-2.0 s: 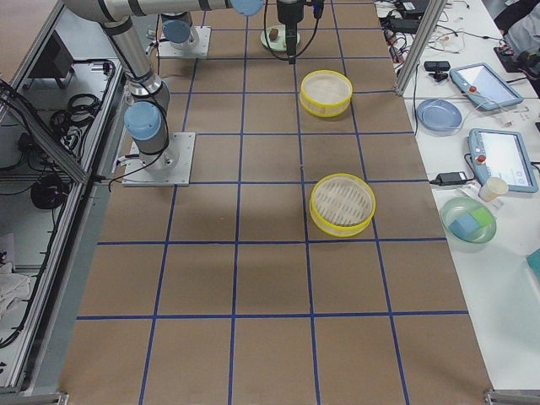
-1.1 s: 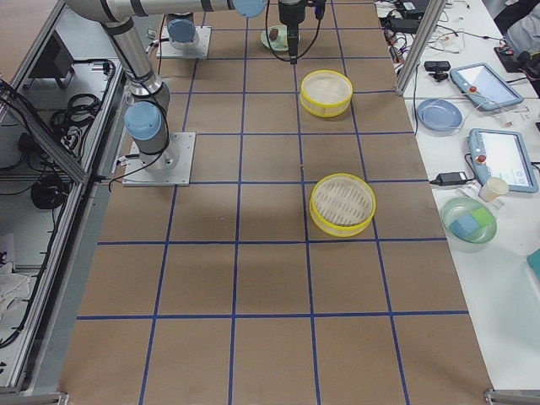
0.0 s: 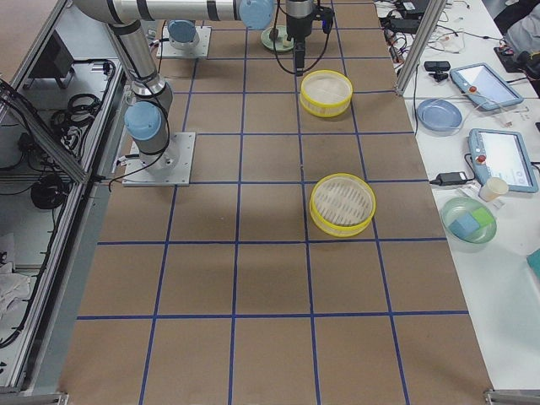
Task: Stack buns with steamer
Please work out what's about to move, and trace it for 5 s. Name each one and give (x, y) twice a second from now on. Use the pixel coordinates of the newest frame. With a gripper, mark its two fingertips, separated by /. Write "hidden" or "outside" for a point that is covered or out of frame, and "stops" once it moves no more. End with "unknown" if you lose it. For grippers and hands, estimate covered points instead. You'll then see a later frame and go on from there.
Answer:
yellow steamer tray: (342, 205) (342, 205) (342, 205) (342, 205) (342, 205) (341, 205) (340, 204) (334, 202) (334, 178) (337, 145) (338, 117)
white bun: hidden hidden hidden hidden (326, 53) (324, 63) (321, 76) (321, 78) hidden hidden hidden
robot's left gripper: (289, 36)/(288, 42) (287, 41)/(287, 43) (301, 30)/(302, 31) (317, 31)/(318, 31) (324, 49)/(326, 49) (324, 65)/(326, 65) (320, 73)/(325, 73) (318, 67)/(331, 68) (325, 41)/(336, 43) (309, 27)/(317, 33) (292, 25)/(294, 33)
robot's right gripper: (299, 60)/(299, 76) (318, 96)/(321, 114) (341, 154)/(346, 175) (343, 192)/(349, 216) (340, 209)/(346, 231) (338, 217)/(343, 236) (338, 224)/(340, 232) (338, 228)/(339, 230) (338, 221)/(338, 223) (338, 182)/(338, 185) (340, 133)/(340, 135)

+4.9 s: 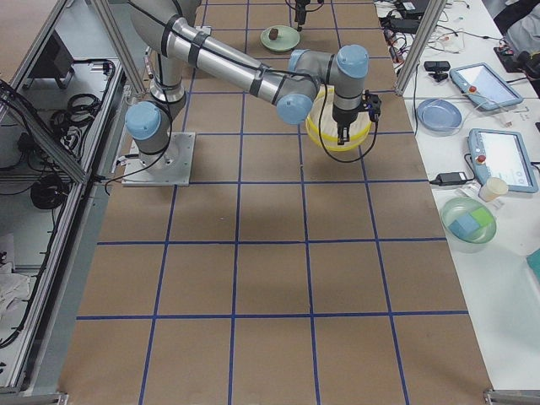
yellow steamer tray: (338, 121) (336, 103) (333, 86) (331, 74) (330, 79) stops
robot's left gripper: (296, 25)/(299, 33) (282, 30)/(282, 38) (276, 34)/(275, 41) (274, 32)/(273, 40) (276, 34)/(276, 38) (283, 32)/(283, 34) (294, 27)/(294, 29) (301, 23)/(301, 24) (303, 22)/(304, 23) (303, 23)/(304, 24) (309, 22)/(310, 23)
robot's right gripper: (341, 142)/(341, 144) (334, 103)/(333, 105) (327, 85)/(326, 87) (326, 89)/(326, 90) (326, 93)/(325, 94) (325, 94)/(324, 96) (323, 97)/(323, 98) (322, 96)/(322, 97) (322, 96)/(321, 98) (323, 93)/(321, 100) (325, 83)/(322, 94)

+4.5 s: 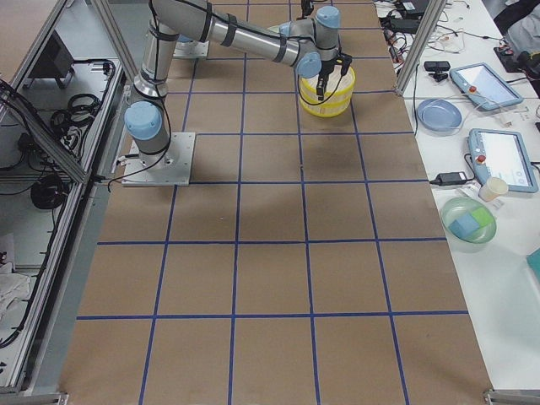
brown bun: hidden hidden hidden (328, 36) (327, 47) (327, 57) (326, 62) (326, 67) stops
robot's left gripper: (303, 23)/(304, 24) (308, 22)/(309, 23) (321, 26)/(322, 27) (331, 35)/(333, 34) (330, 48)/(332, 48) (327, 56)/(329, 56) (323, 58)/(332, 57) (322, 46)/(337, 45) (317, 16)/(324, 22) outside outside
robot's right gripper: (323, 94)/(321, 100) (325, 84)/(322, 94) (306, 57)/(304, 70) (284, 41)/(283, 57) (278, 37)/(281, 53) (282, 39)/(286, 56) (284, 40)/(286, 56) (284, 39)/(286, 56) (286, 39)/(288, 55) stops

